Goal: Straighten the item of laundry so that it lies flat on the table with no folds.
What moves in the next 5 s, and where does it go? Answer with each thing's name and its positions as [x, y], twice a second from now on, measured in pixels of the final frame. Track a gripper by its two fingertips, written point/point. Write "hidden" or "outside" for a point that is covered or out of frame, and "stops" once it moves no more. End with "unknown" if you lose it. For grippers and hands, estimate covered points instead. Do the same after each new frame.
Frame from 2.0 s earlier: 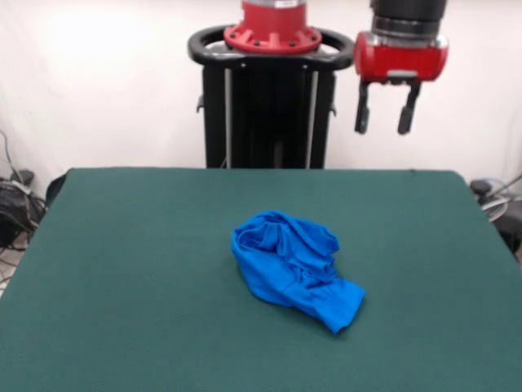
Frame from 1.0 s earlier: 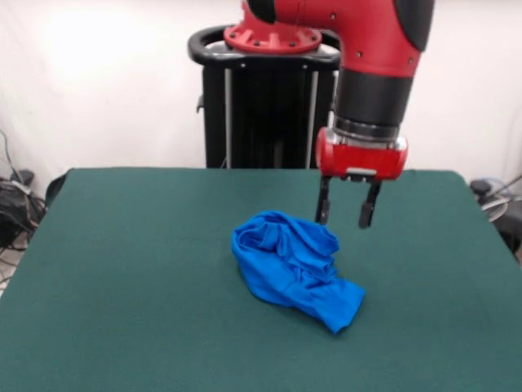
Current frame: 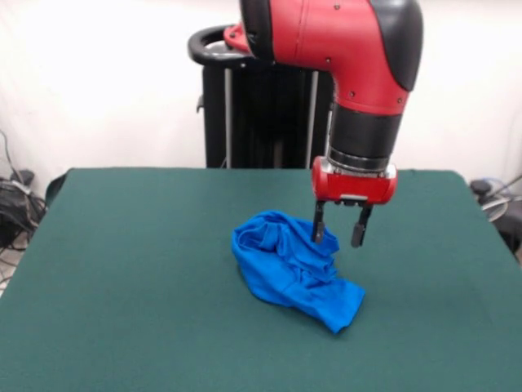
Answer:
blue T-shirt: [295, 267] [295, 267] [295, 267] [295, 267] [295, 267] [295, 267] [294, 267] [292, 262] [299, 244] [310, 241] [314, 240]
gripper: [355, 243]/[328, 241] [353, 247]/[326, 245] [346, 248]/[319, 246] [346, 250]/[319, 248] [333, 249]/[307, 247] [317, 254]/[292, 252] [304, 255]/[295, 255] [307, 236]/[307, 236] [328, 172]/[328, 172] [360, 163]/[360, 163] [371, 163]/[371, 163]

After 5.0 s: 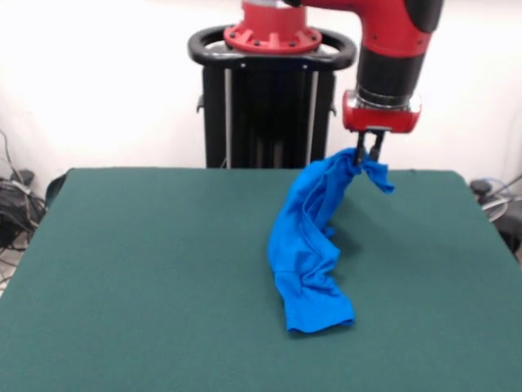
blue T-shirt: [314, 240] [310, 243] [310, 244] [311, 245] [313, 244] [315, 243] [316, 243] [322, 243] [328, 243] [339, 242] [355, 242]
gripper: [371, 163]/[371, 163] [359, 174]/[359, 174] [361, 181]/[361, 181] [365, 182]/[365, 182] [374, 184]/[374, 184] [379, 185]/[379, 185] [381, 186]/[381, 186] [395, 188]/[395, 188] [409, 192]/[409, 192] [424, 192]/[424, 192] [451, 191]/[451, 191]

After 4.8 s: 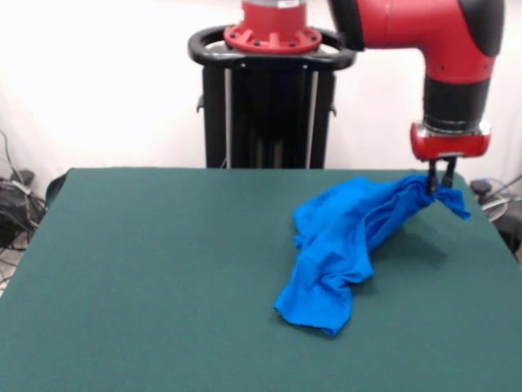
blue T-shirt: [351, 242] [360, 243] [355, 246] [351, 248] [352, 246] [364, 236] [357, 236] [352, 237] [350, 236] [343, 234] [333, 232]
gripper: [445, 191]/[445, 191] [450, 183]/[450, 183] [433, 184]/[433, 184] [400, 185]/[400, 185] [400, 180]/[400, 180] [422, 161]/[422, 161] [394, 155]/[394, 155] [373, 156]/[373, 156] [363, 155]/[363, 155] [325, 160]/[325, 160] [297, 163]/[297, 163]

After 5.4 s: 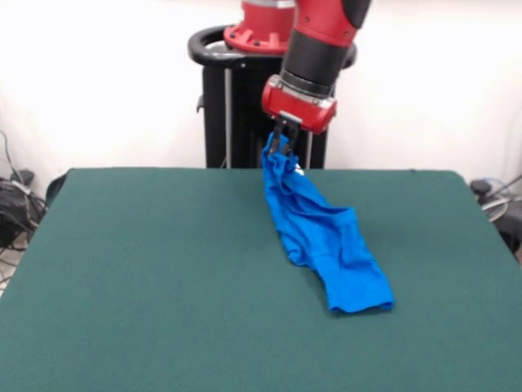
blue T-shirt: [325, 231] [306, 227] [289, 224] [288, 224] [304, 217] [342, 192] [399, 158] [455, 141] [452, 131] [363, 154] [311, 185]
gripper: [278, 160]/[278, 160] [264, 162]/[264, 162] [260, 165]/[260, 165] [266, 164]/[266, 164] [294, 130]/[294, 130] [368, 78]/[368, 78] [455, 44]/[455, 44] [510, 21]/[510, 21] [481, 17]/[481, 17] [376, 51]/[376, 51] [269, 132]/[269, 132]

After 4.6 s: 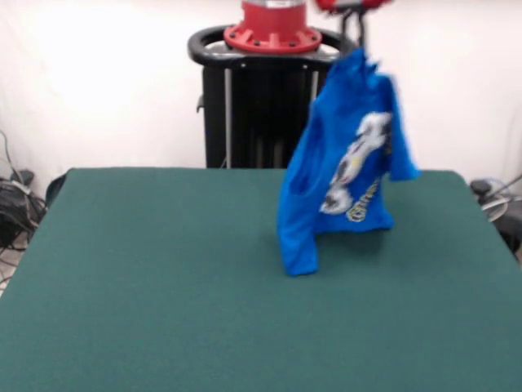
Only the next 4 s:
blue T-shirt: [341, 161] [304, 191] [303, 191] [309, 189] [302, 195] [295, 198] [291, 199] [287, 199] [260, 198]
gripper: [370, 54]/[370, 54] [268, 133]/[268, 133] [322, 112]/[322, 112] [338, 104]/[338, 104] [272, 136]/[272, 136] [249, 153]/[249, 153] [238, 167]/[238, 167] [220, 171]/[220, 171] [185, 160]/[185, 160]

